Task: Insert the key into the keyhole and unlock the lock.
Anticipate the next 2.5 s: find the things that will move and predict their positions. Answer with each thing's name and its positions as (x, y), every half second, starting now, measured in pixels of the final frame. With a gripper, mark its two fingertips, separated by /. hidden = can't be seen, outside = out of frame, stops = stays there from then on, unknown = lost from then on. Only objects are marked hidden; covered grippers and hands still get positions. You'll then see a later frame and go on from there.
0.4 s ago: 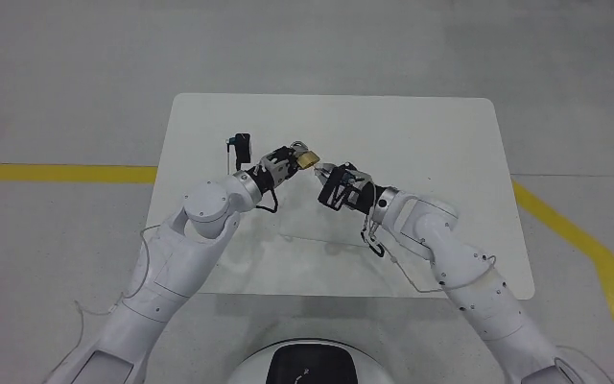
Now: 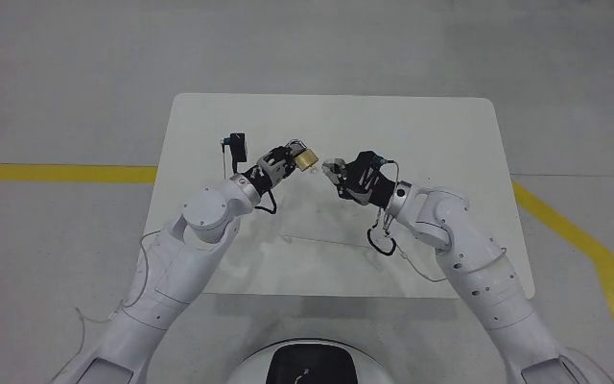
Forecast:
brass padlock: (303, 156) (318, 184) (329, 204) stops
small silver key: (314, 169) (322, 199) (327, 220) stops
left gripper: (303, 150)/(296, 155) (317, 183)/(312, 179) (336, 204)/(332, 195) (299, 126)/(274, 145) (241, 120)/(210, 147) (217, 121)/(180, 150)
right gripper: (323, 169)/(325, 162) (345, 177)/(376, 136) (349, 180)/(387, 130) (349, 180)/(387, 130) (387, 164)/(426, 127) (441, 141)/(485, 122)

